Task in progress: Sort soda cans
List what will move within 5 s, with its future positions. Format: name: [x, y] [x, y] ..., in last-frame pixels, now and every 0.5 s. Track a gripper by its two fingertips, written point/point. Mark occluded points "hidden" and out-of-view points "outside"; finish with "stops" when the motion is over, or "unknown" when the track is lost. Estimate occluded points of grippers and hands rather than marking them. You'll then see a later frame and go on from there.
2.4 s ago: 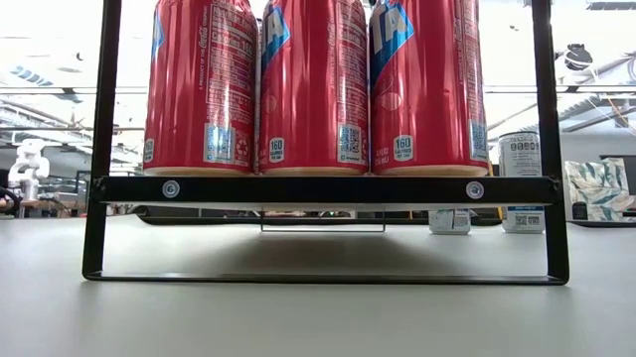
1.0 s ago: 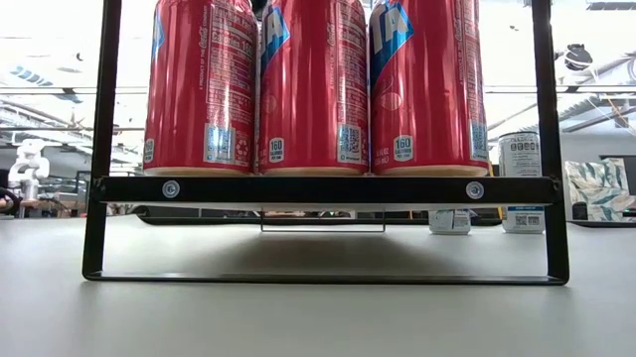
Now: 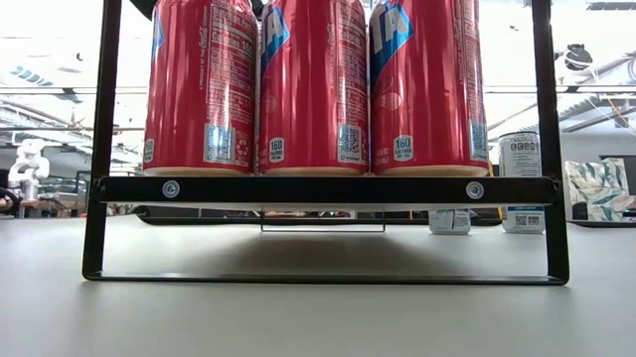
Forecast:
robot gripper: outside outside outside outside outside outside outside [412, 54]/[487, 53] [409, 115]/[475, 115] [415, 156]/[479, 156] [417, 163]/[477, 163]

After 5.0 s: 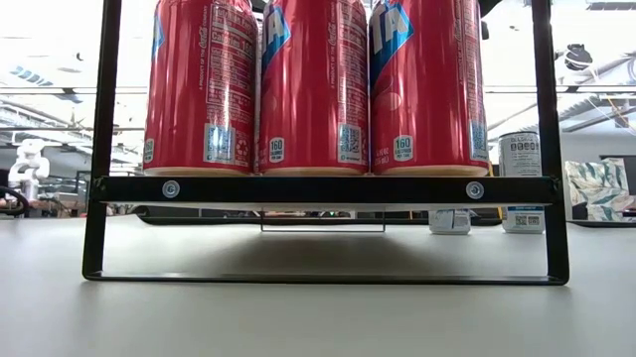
robot gripper: [417, 163]/[477, 163] [423, 162]/[473, 162] [426, 152]/[469, 152] [424, 129]/[467, 129] [420, 99]/[464, 99] [415, 66]/[461, 66] outside outside outside outside outside

